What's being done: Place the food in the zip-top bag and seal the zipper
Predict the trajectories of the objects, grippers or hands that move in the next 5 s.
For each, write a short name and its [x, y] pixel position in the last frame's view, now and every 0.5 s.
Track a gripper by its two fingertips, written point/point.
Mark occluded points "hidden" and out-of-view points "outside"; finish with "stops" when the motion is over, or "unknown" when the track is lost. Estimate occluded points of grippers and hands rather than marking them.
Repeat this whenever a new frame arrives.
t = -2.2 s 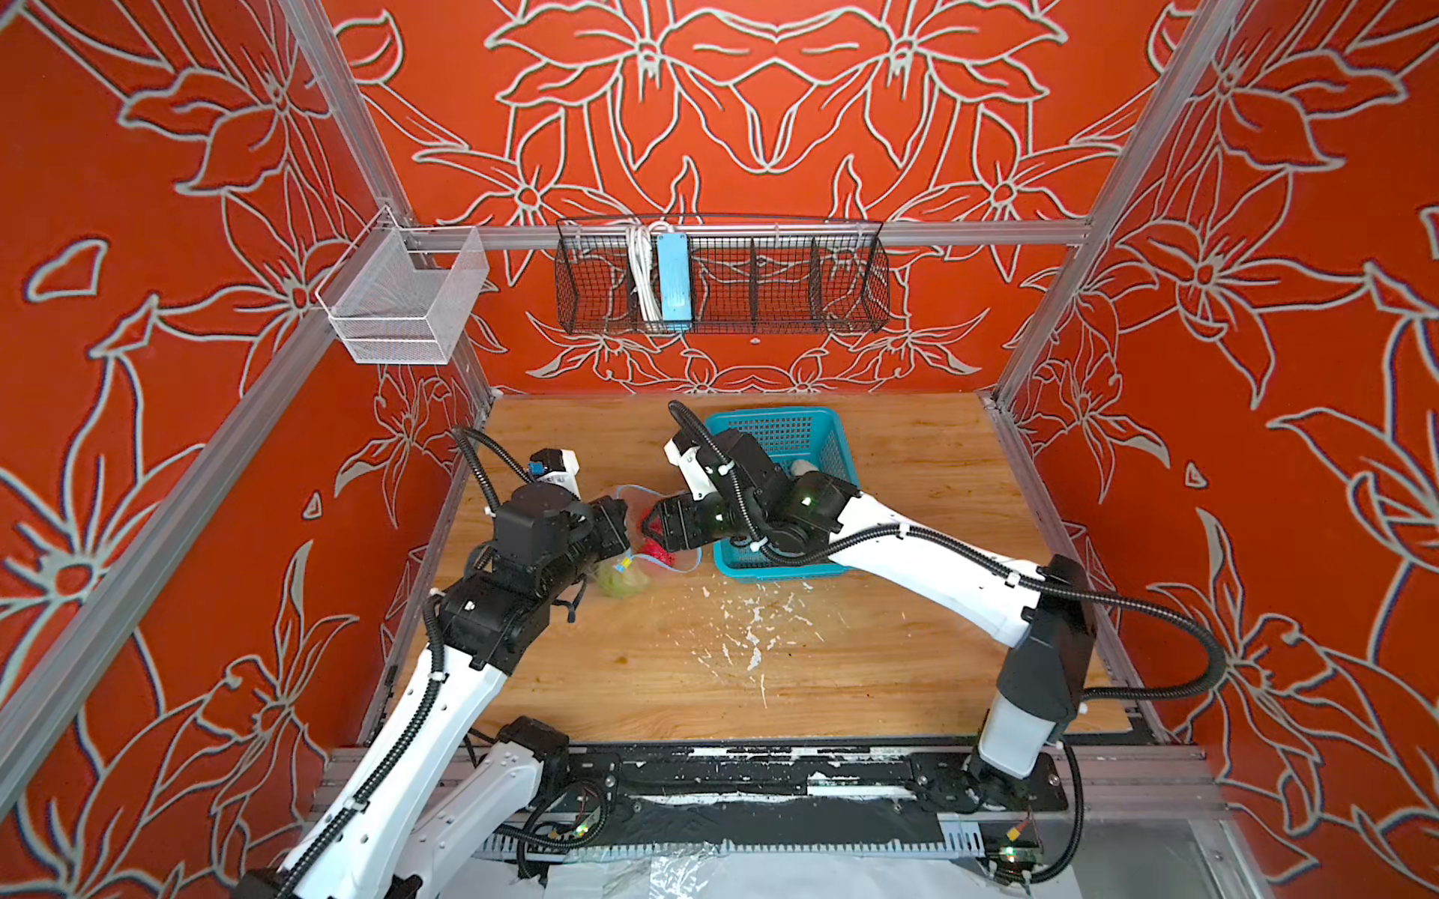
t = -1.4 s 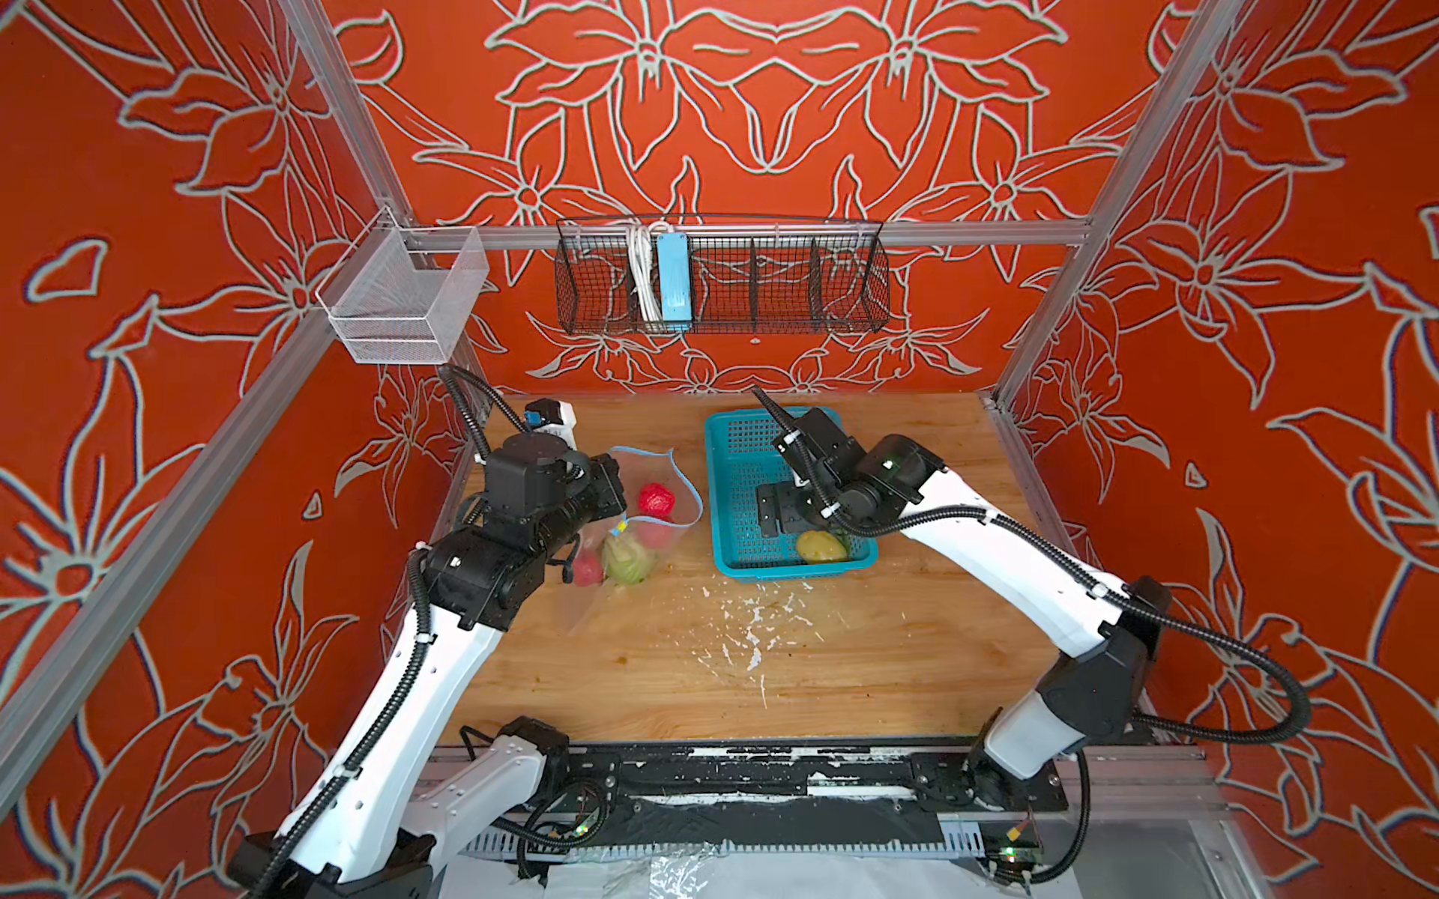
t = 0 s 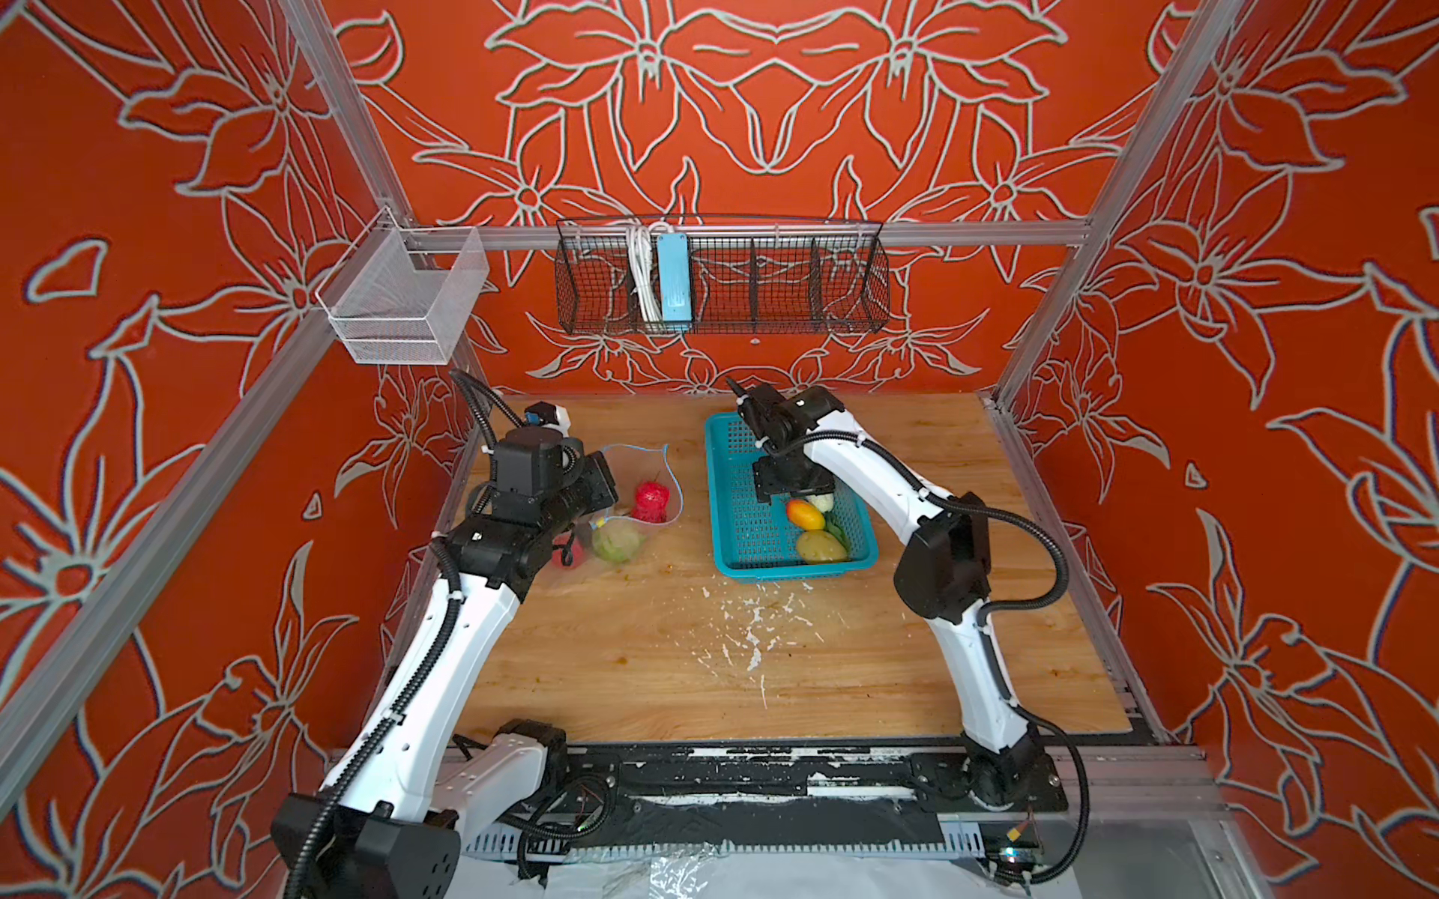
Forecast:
red apple: [650, 499] [659, 514] [666, 525] stops
red-orange mango: [803, 512] [804, 514] [805, 515] [801, 514] [792, 512] [778, 506] [775, 486] [759, 478] [730, 466] [704, 472] [678, 478]
right gripper: [762, 501]/[805, 492] [767, 514]/[812, 500] [773, 523]/[818, 506] [780, 519]/[817, 506] [774, 518]/[809, 507] [761, 508]/[797, 500] [762, 491]/[791, 485] [749, 484]/[771, 476] [725, 480]/[739, 458] [697, 488]/[711, 465] [669, 496]/[684, 473]

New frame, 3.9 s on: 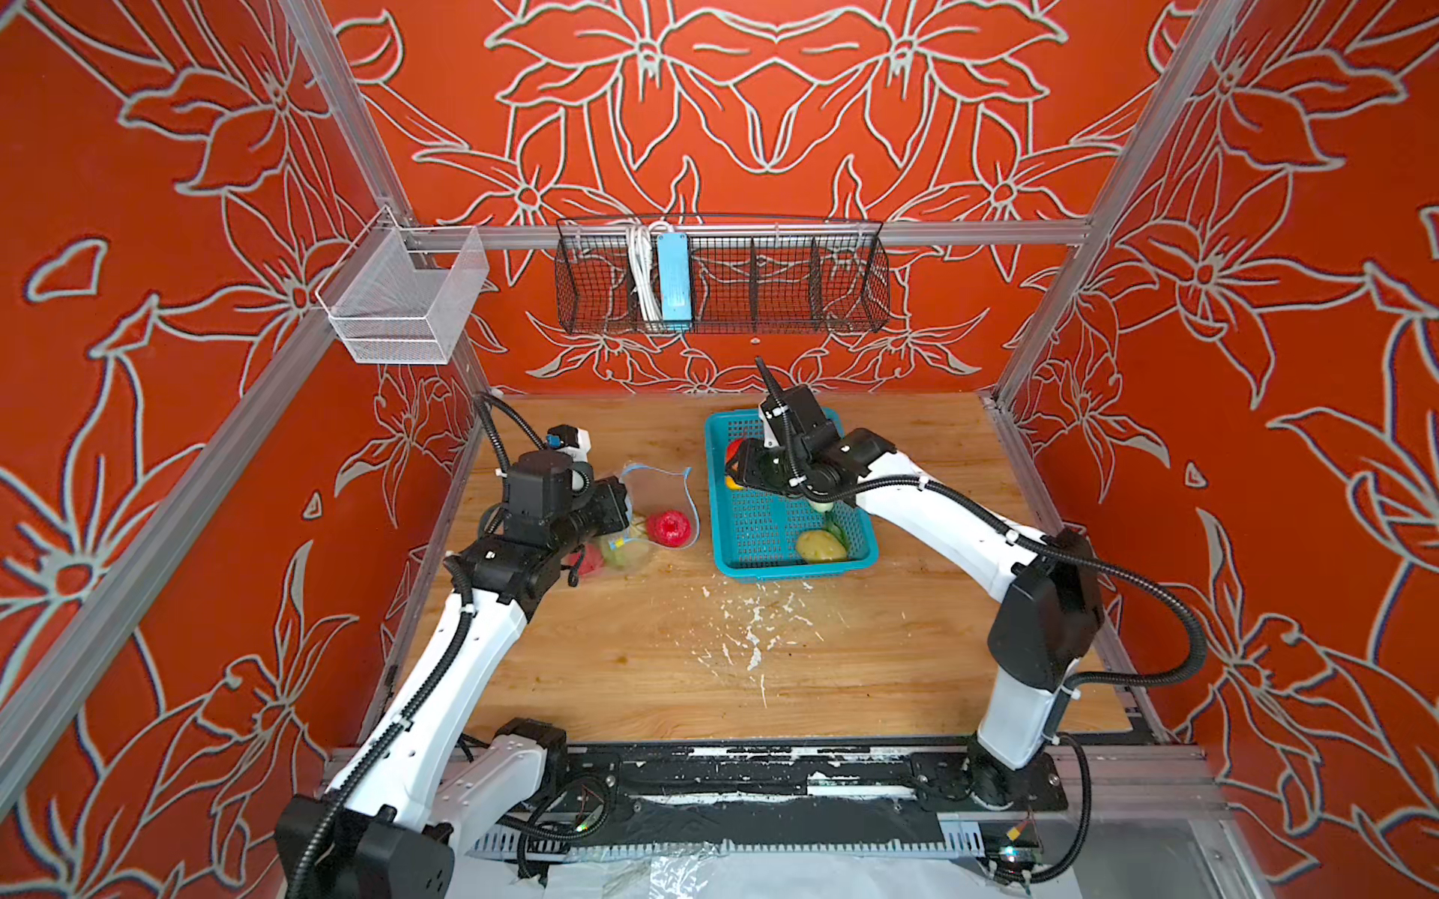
clear zip-top bag: [632, 526] [632, 526] [632, 526] [632, 526] [630, 526] [627, 524] [621, 521] [615, 517] [604, 505] [620, 521] [624, 526]
red apple: [668, 528] [669, 529] [670, 530] [670, 532] [668, 531] hidden hidden [654, 508] [645, 490] [663, 519] [666, 527]
red-orange mango: [735, 465] [709, 471] [683, 476] [659, 490] [647, 500] [641, 503] [637, 509] [632, 514] [616, 503] [631, 525] [634, 530]
left gripper: [627, 499]/[627, 506] [627, 499]/[627, 506] [627, 499]/[627, 506] [627, 499]/[627, 506] [627, 499]/[627, 506] [625, 495]/[625, 501] [621, 484]/[621, 491] [617, 473]/[617, 480] [591, 454]/[591, 461] [602, 483]/[602, 490] [607, 491]/[607, 497]
right gripper: [731, 479]/[744, 456] [702, 486]/[717, 464] [674, 493]/[689, 471] [651, 510]/[666, 486] [640, 520]/[654, 495] [635, 521]/[646, 494] [639, 520]/[641, 487] [643, 519]/[637, 480] [729, 525]/[724, 479] [769, 547]/[765, 508] [774, 548]/[799, 518]

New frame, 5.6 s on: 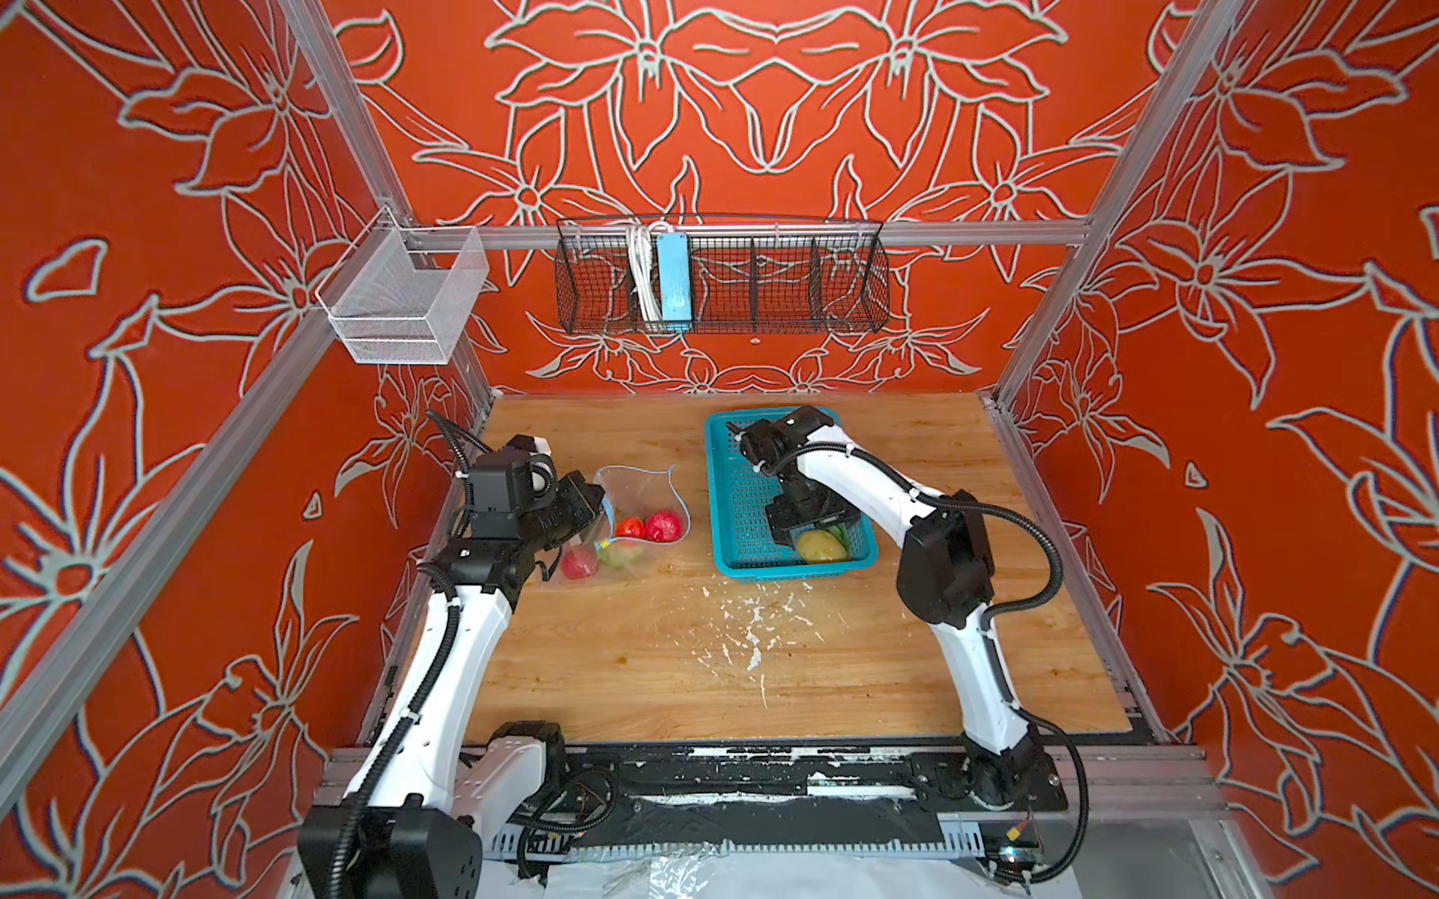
yellow potato: [821, 546] [820, 546] [812, 548] [803, 547] [794, 542] [794, 541] [794, 540] [793, 539] [791, 536] [787, 530] [786, 522]
right gripper: [778, 542]/[843, 524] [784, 547]/[849, 530] [782, 555]/[840, 541] [776, 557]/[831, 547] [767, 550]/[823, 543] [765, 545]/[823, 539] [763, 541]/[823, 536] [764, 539]/[821, 534] [766, 536]/[817, 531] [763, 530]/[812, 525] [763, 522]/[809, 518]

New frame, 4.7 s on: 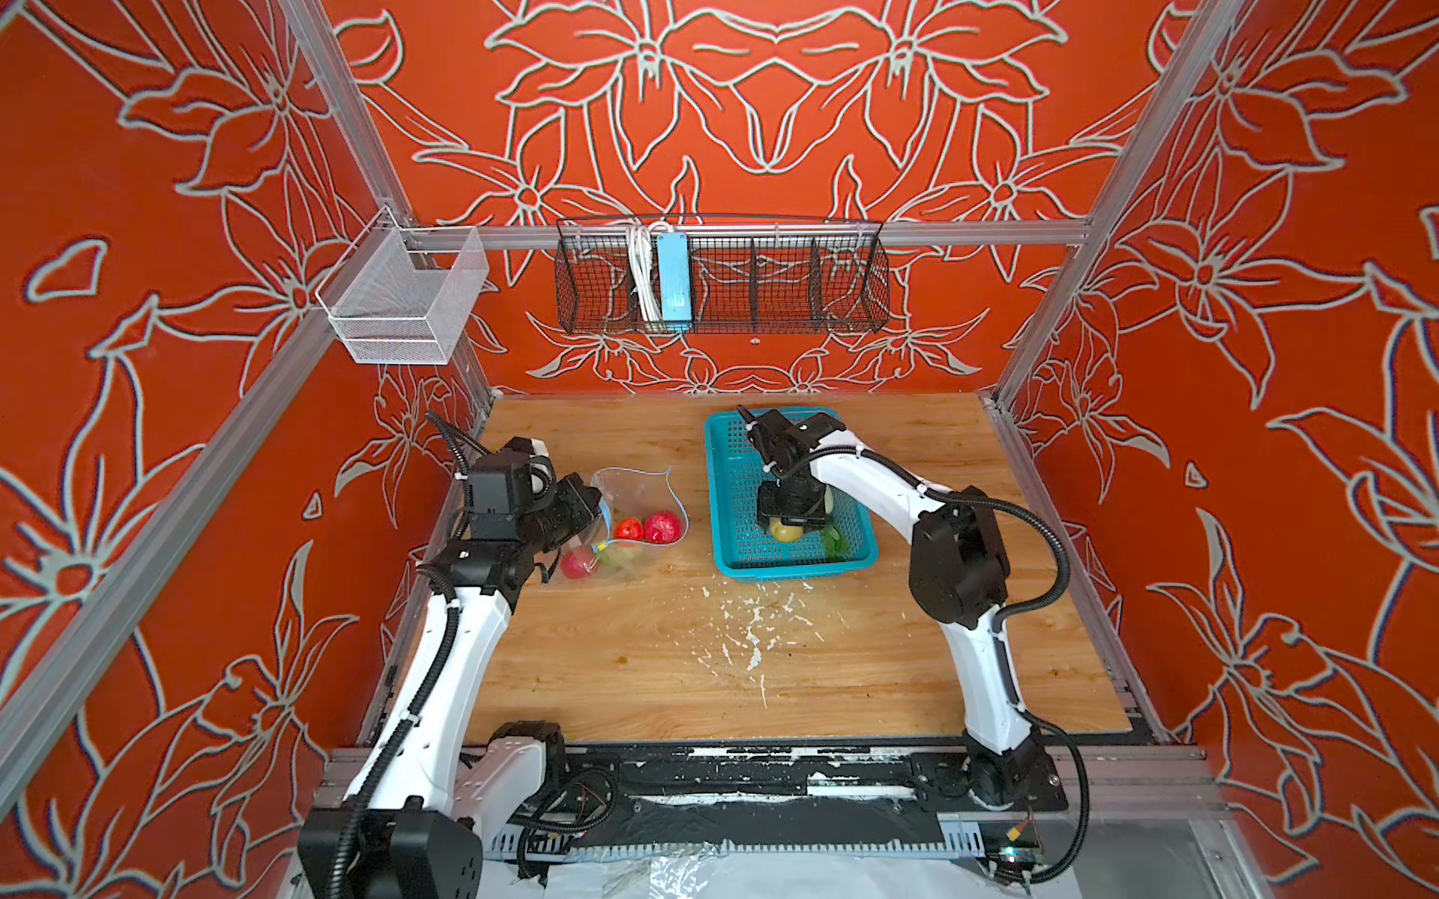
yellow potato: [785, 526] [787, 519] [789, 512] [780, 496] [744, 478] [702, 461] [668, 470] [646, 485] [636, 495] [625, 488] [612, 508]
right gripper: [762, 526]/[809, 521] [764, 519]/[809, 515] [769, 510]/[809, 510] [761, 495]/[794, 495] [728, 487]/[754, 477] [688, 481]/[708, 458] [656, 494]/[673, 470] [635, 511]/[649, 484] [624, 521]/[635, 493] [612, 515]/[623, 488] [598, 528]/[600, 499]

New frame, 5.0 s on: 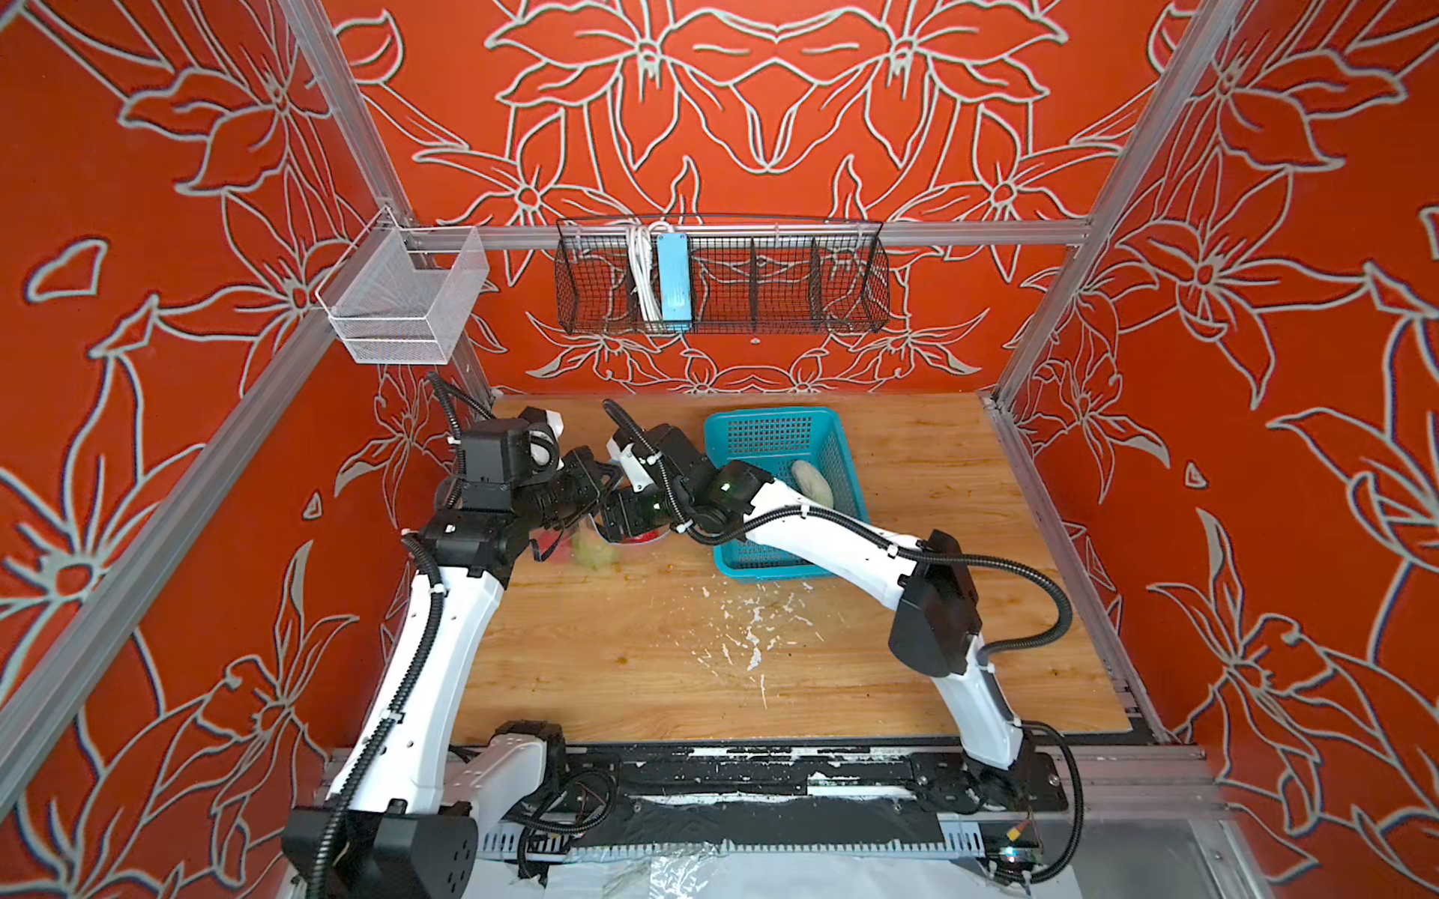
red-orange mango: hidden hidden hidden [576, 533] [573, 537] [571, 544] [565, 548] [560, 554] stops
right gripper: [598, 528]/[600, 499] [618, 530]/[609, 499] [621, 529]/[614, 502] [623, 528]/[618, 506] [636, 521]/[632, 501] [686, 515]/[677, 488] [729, 516]/[723, 479] [758, 516]/[754, 473] [761, 508]/[770, 474] [762, 493]/[801, 474] [772, 487]/[825, 473]

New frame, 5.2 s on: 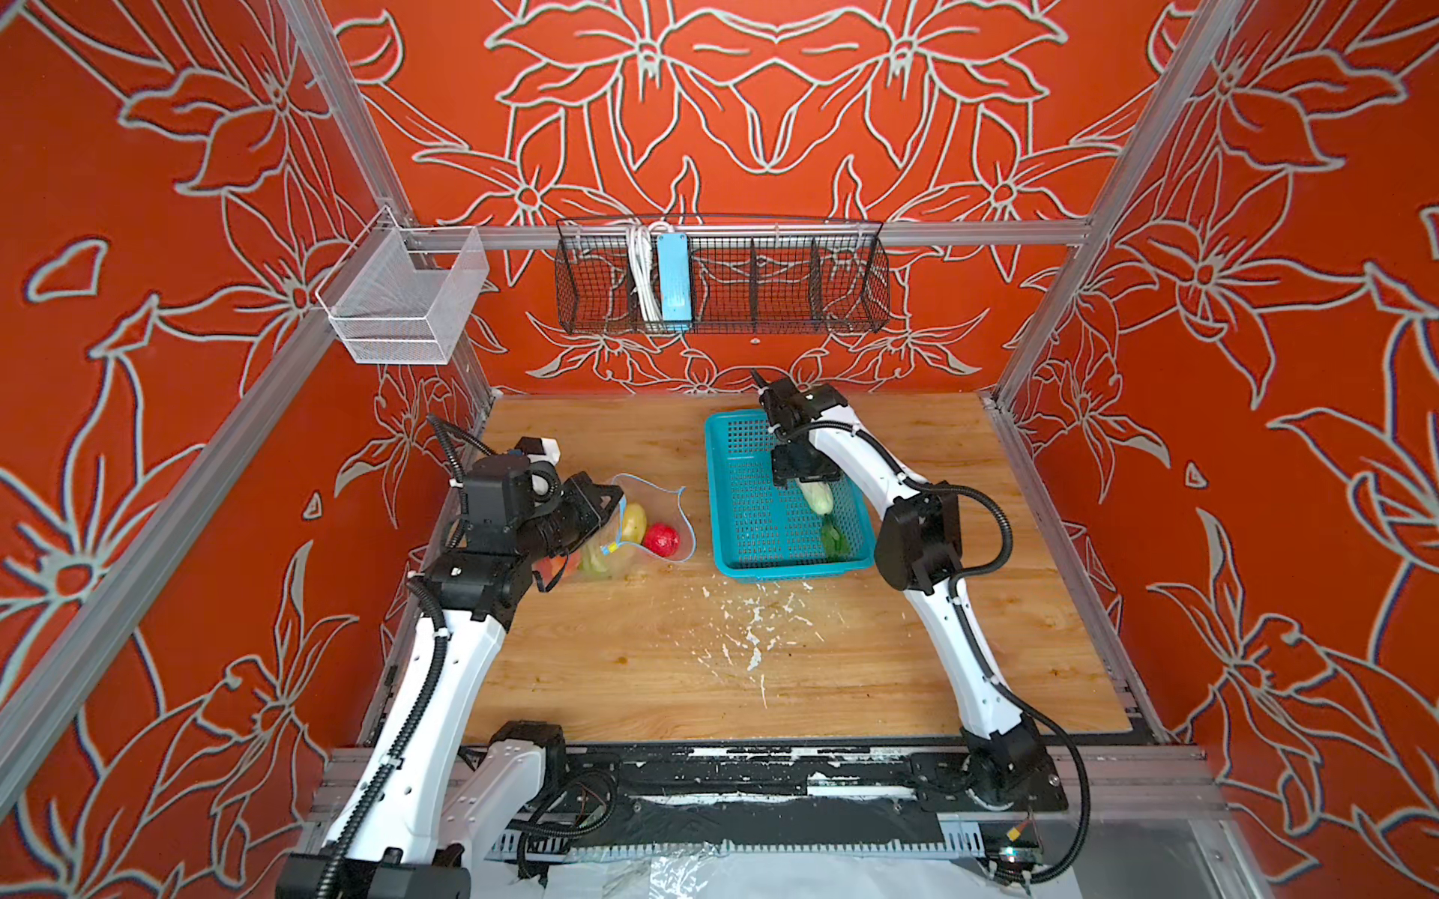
white radish with green leaves: [821, 503] [798, 501] [791, 500] [784, 489] [780, 479] [775, 466] [753, 449] [726, 454] [699, 445] [673, 456] [652, 459]
right gripper: [778, 485]/[832, 474] [776, 490]/[818, 485] [775, 488]/[813, 484] [774, 473]/[806, 473] [775, 463]/[800, 463] [772, 449]/[795, 447] [751, 432]/[776, 429] [722, 438]/[747, 434] [693, 427]/[719, 423] [663, 442]/[690, 438] [640, 453]/[667, 448]

